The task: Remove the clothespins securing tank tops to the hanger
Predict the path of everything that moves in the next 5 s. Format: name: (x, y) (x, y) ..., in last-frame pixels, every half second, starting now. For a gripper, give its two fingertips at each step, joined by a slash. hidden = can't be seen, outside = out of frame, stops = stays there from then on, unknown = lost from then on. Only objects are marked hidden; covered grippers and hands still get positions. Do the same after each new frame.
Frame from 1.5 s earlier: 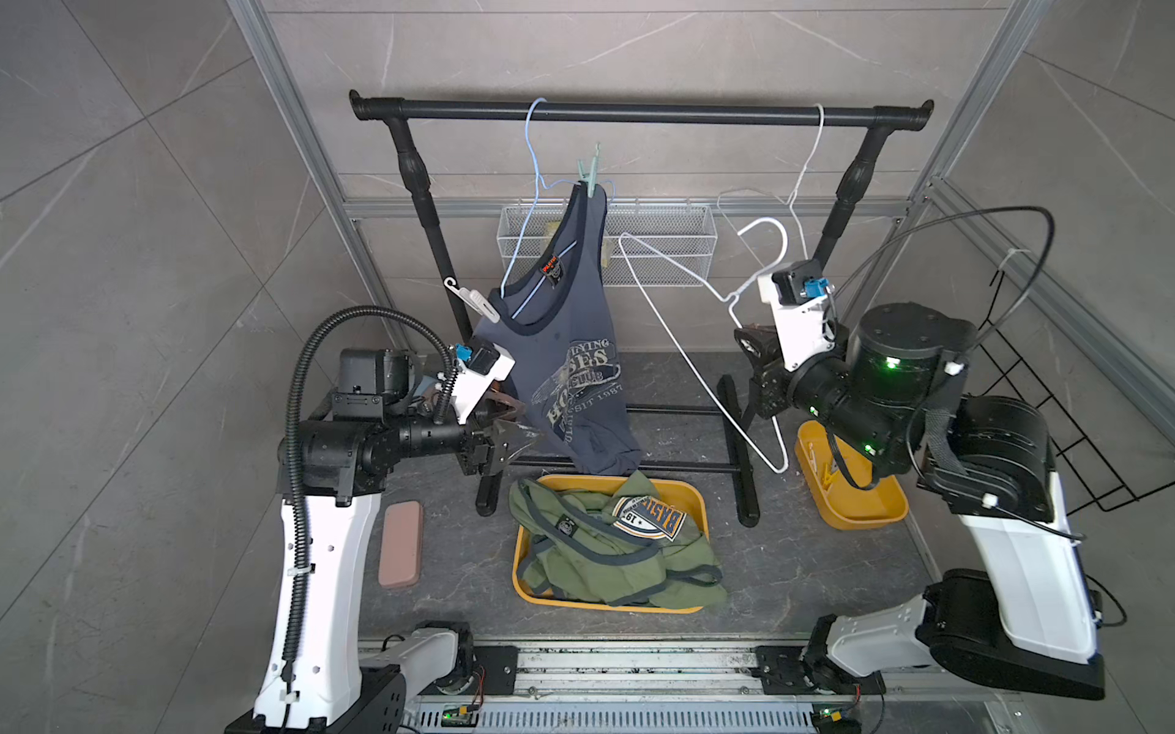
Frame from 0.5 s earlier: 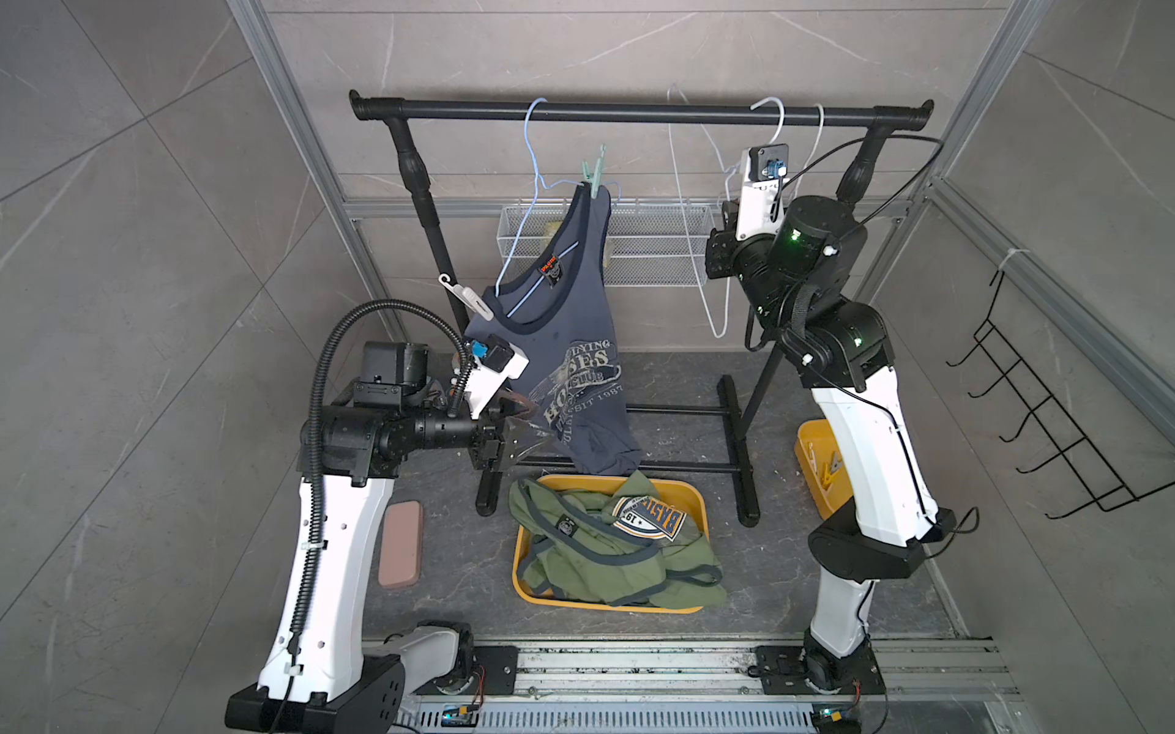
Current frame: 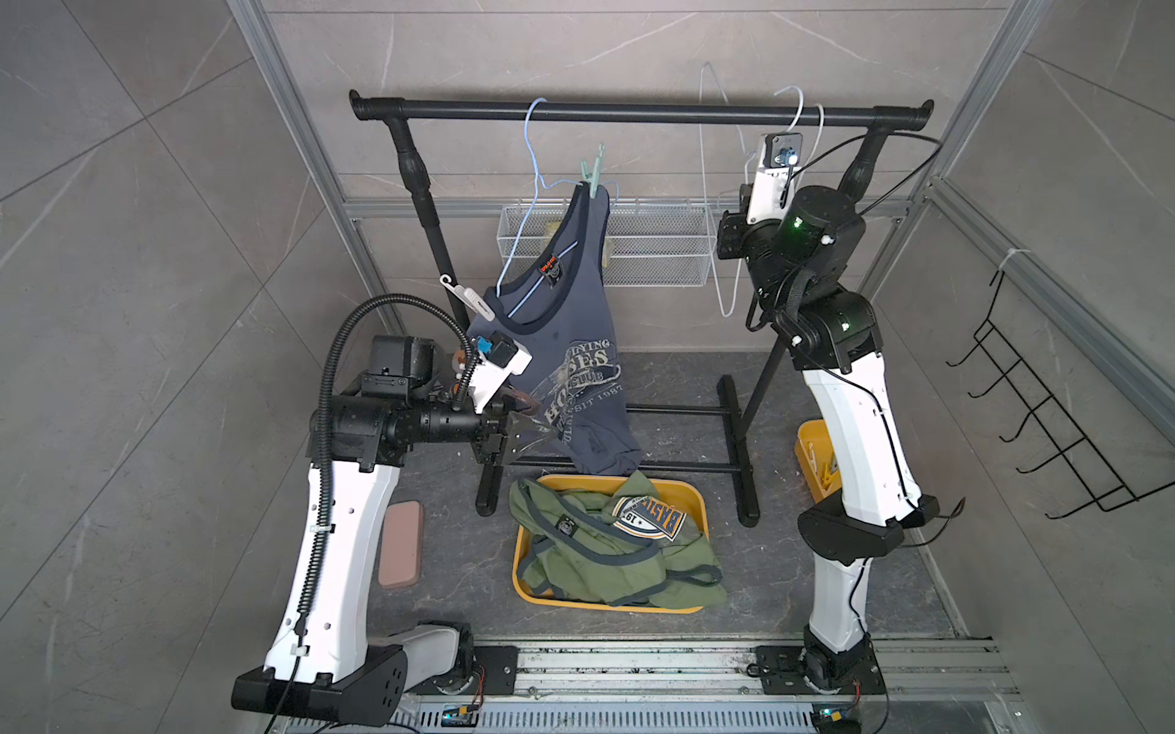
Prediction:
white wire hanger: (738, 191) (752, 215) (766, 238) (768, 248) (762, 248) stops
white clothespin: (468, 297) (468, 297) (468, 297) (468, 297) (468, 297) (468, 297) (493, 303) (534, 314) (542, 313) (552, 318) (560, 316)
mint green clothespin: (593, 172) (593, 172) (593, 172) (593, 172) (593, 172) (593, 172) (579, 171) (554, 169) (554, 164) (536, 159) (524, 150)
robot's left gripper: (540, 407)/(555, 433) (540, 408)/(554, 440) (527, 393)/(546, 441) (442, 322)/(496, 356) (360, 314)/(414, 319) (412, 338)/(455, 340) (471, 328)/(508, 335) (508, 343)/(543, 360) stops
robot's right gripper: (744, 187)/(746, 187) (742, 197)/(743, 197) (724, 207)/(759, 201) (778, 191)/(817, 190) (670, 234)/(705, 224) (580, 252)/(611, 244) (550, 234)/(578, 232) (535, 248)/(563, 248) (548, 250)/(563, 250) (558, 258)/(570, 258) (562, 255)/(563, 255)

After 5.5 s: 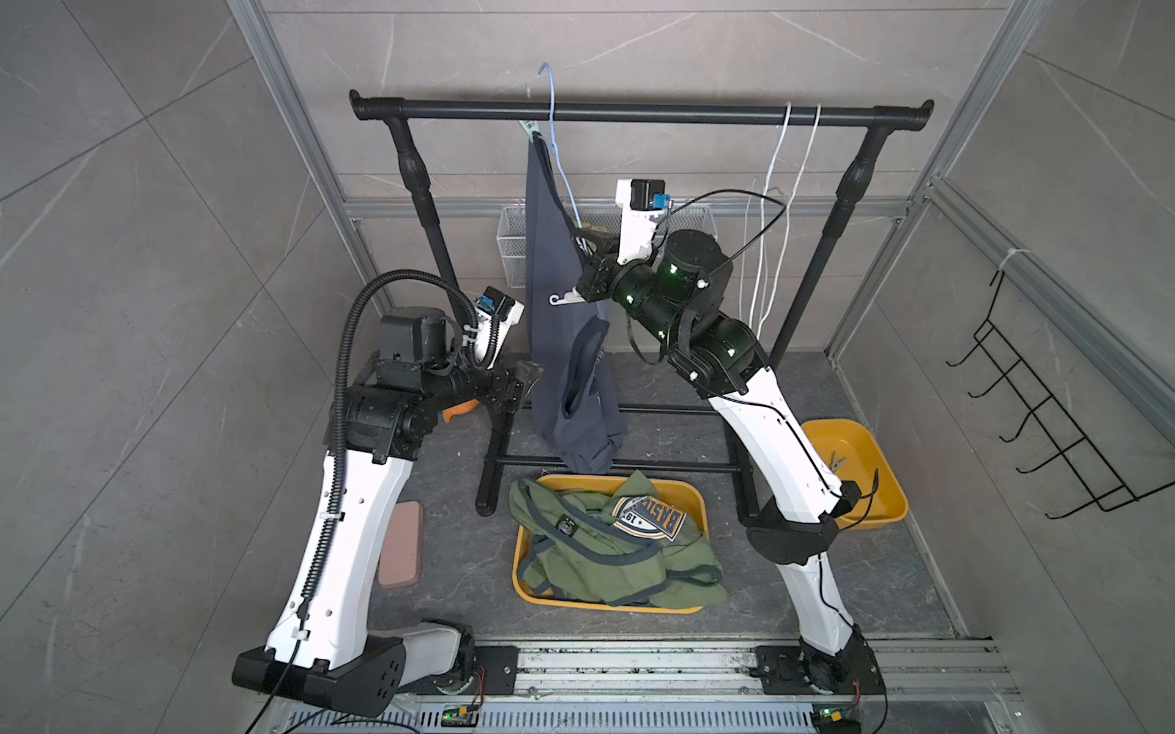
light blue wire hanger: (564, 195) (576, 190) (585, 204) (612, 226) (658, 219) (731, 195) (797, 180) (839, 180) (881, 180) (624, 334) (587, 413)
navy tank top: (575, 330) (573, 318) (579, 325) (603, 341) (636, 338) (679, 330) (717, 333) (742, 350) (767, 367) (624, 450) (621, 503)
white clothespin: (571, 297) (593, 300) (613, 315) (653, 337) (719, 355) (812, 385) (895, 416) (947, 441) (999, 466) (760, 451) (692, 481)
mint green clothespin: (529, 121) (528, 104) (527, 126) (539, 151) (564, 132) (605, 88) (641, 53) (661, 39) (681, 26) (494, 275) (496, 391)
robot's left gripper: (509, 348)/(544, 370) (510, 358)/(544, 385) (506, 369)/(539, 403) (495, 380)/(531, 418) (493, 386)/(533, 427) (500, 388)/(535, 434) (502, 411)/(531, 469) (508, 418)/(534, 475) (510, 421)/(536, 478) (505, 439)/(526, 509) (507, 404)/(531, 473)
robot's right gripper: (573, 231)/(574, 231) (583, 227)/(584, 227) (601, 241)/(602, 241) (637, 257)/(638, 257) (686, 268)/(686, 267) (799, 269)/(800, 269) (874, 301)/(873, 300) (1095, 335)/(1094, 334) (939, 321)/(939, 320) (692, 370)/(692, 370) (635, 428)/(635, 428)

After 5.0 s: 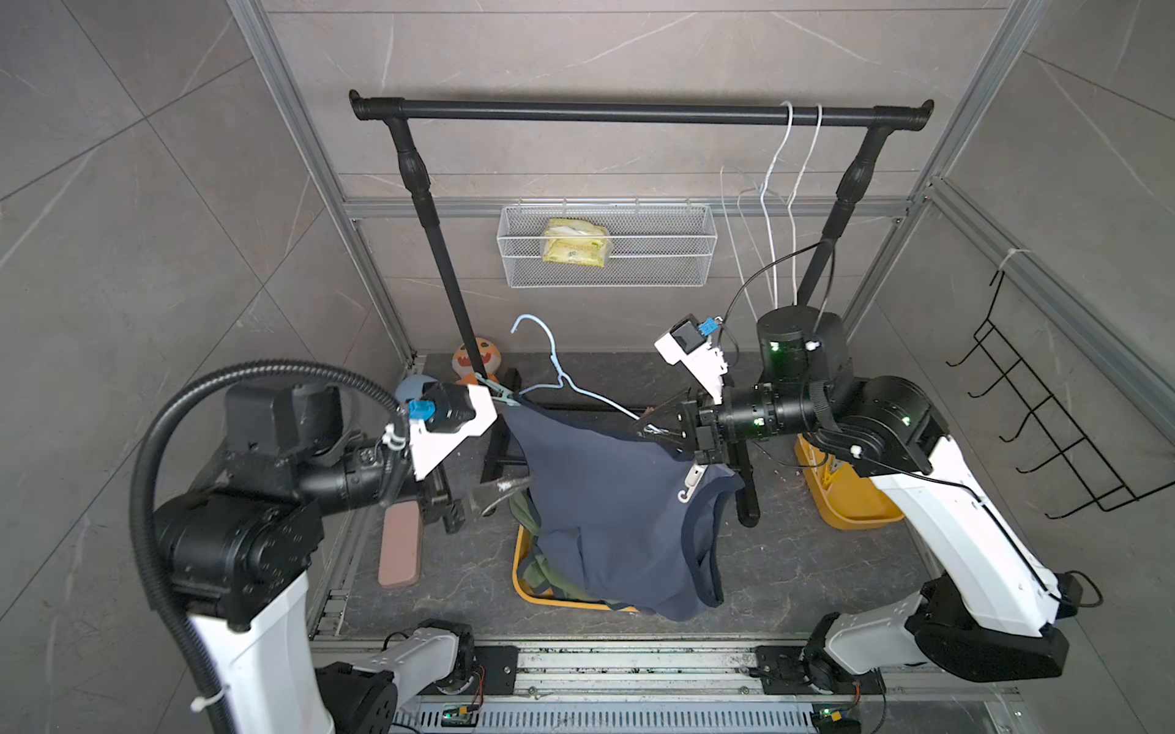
white clothespin: (692, 481) (699, 484) (702, 484) (701, 471) (706, 445) (711, 420) (711, 404) (712, 399) (711, 413) (733, 462) (769, 531)
mint green clothespin: (496, 391) hidden hidden (459, 457) (460, 458) (461, 459) stops
robot's left gripper: (507, 404)/(531, 473) (522, 383)/(545, 437) (533, 397)/(546, 435) (541, 416)/(542, 419) (547, 409)/(548, 411) (550, 421)/(550, 424) (552, 421)/(552, 423) stops
robot's right gripper: (635, 428)/(635, 428) (632, 442)/(632, 442) (625, 441)/(625, 440) (621, 435)/(623, 423) (685, 398)/(696, 376) (727, 450)/(738, 416) (690, 426)/(702, 396) (686, 420)/(697, 392) (684, 403)/(685, 399) (729, 370)/(733, 365) (770, 501)/(775, 500)

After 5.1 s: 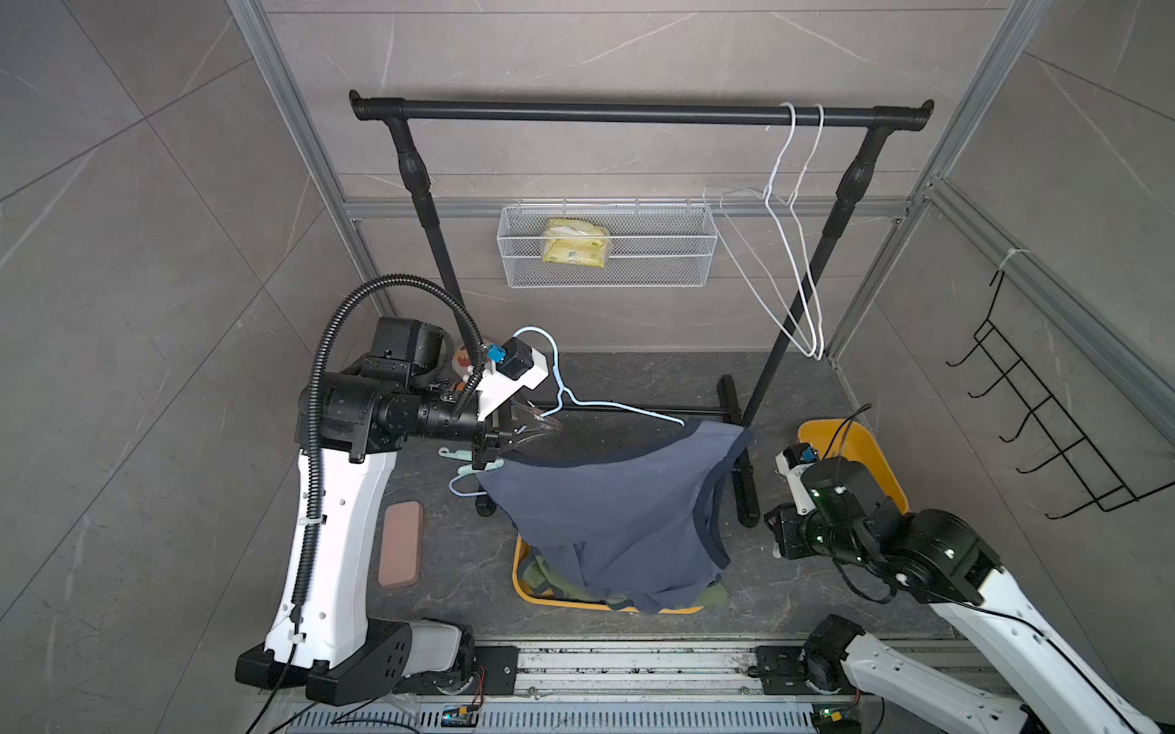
white clothespin: (777, 545) (802, 511) (828, 476) (826, 475) (822, 473) (819, 470) (819, 470) (819, 470) (819, 470) (819, 470) hidden
robot's right gripper: (768, 518)/(774, 517) (788, 470)/(794, 472) (841, 453)/(846, 456) (835, 465)/(843, 470) (828, 465)/(845, 476) (846, 434)/(859, 443) (832, 454)/(843, 453) (867, 287)/(870, 284) (752, 261)/(759, 255) (628, 384)/(645, 354) (604, 413)/(621, 382)

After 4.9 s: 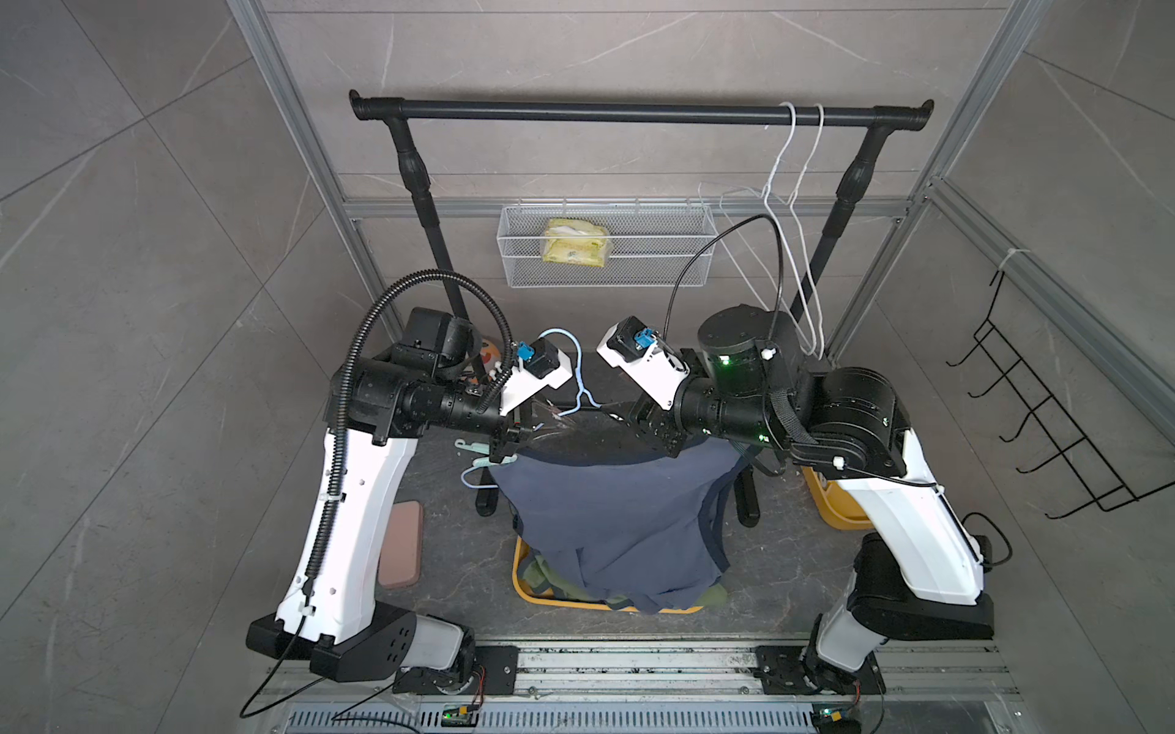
light blue wire hanger: (589, 424) (586, 426) (610, 422) (635, 418) (657, 423) (669, 424) (668, 420) (670, 419) (641, 426) (595, 472) (590, 507)
navy tank top: (632, 514) (628, 517) (635, 516) (643, 514) (653, 515) (658, 515) (657, 514) (657, 514) (648, 518) (632, 538) (624, 549)
mint green clothespin: (487, 453) (479, 453) (507, 427) (534, 400) (553, 403) (561, 406) (558, 407) (560, 406) (551, 408) (543, 436) (560, 435)
robot's left gripper: (574, 428)/(575, 430) (572, 432)/(572, 434) (566, 419)/(568, 442) (550, 383)/(559, 447) (543, 369)/(556, 433) (547, 369)/(559, 430) (554, 383)/(560, 425) (557, 399)/(558, 413) (545, 401)/(548, 414) (533, 435)/(536, 449) (553, 431)/(555, 443)
robot's right gripper: (604, 409)/(622, 378) (598, 422)/(601, 416) (611, 423)/(612, 422) (641, 413)/(641, 412) (672, 419)/(672, 419) (675, 425)/(676, 425) (671, 423)/(671, 422) (674, 421)/(674, 421) (649, 426)/(650, 426) (603, 470)/(603, 470) (603, 513)/(608, 509)

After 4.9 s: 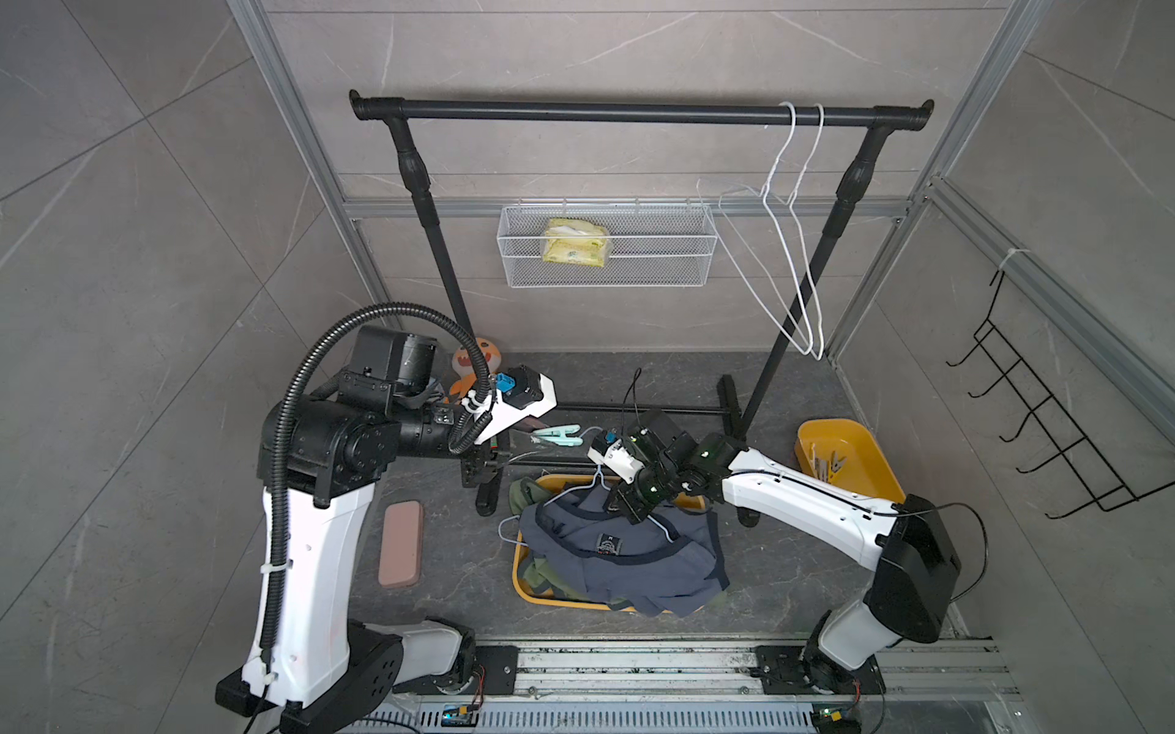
mint green clothespin: (558, 437) (572, 426) (585, 422) (591, 422) (590, 421) (590, 419) (590, 416) (590, 413) (593, 421) (636, 461) hidden
robot's left gripper: (550, 432)/(552, 445) (567, 423)/(569, 434) (578, 423)/(579, 433) (585, 420)/(585, 430) (585, 420)/(585, 430) (585, 420)/(585, 430) (587, 417)/(586, 427) (588, 415)/(587, 426) (588, 398)/(586, 446) (560, 391)/(573, 448) (561, 409)/(575, 456)
robot's right gripper: (605, 510)/(607, 508) (617, 491)/(627, 483) (635, 453)/(640, 436) (605, 428)/(605, 409) (604, 422)/(607, 402) (600, 421)/(602, 401) (595, 428)/(597, 408) (593, 422)/(594, 412) (597, 426)/(598, 418) (638, 474)/(642, 467) (700, 468)/(707, 467)

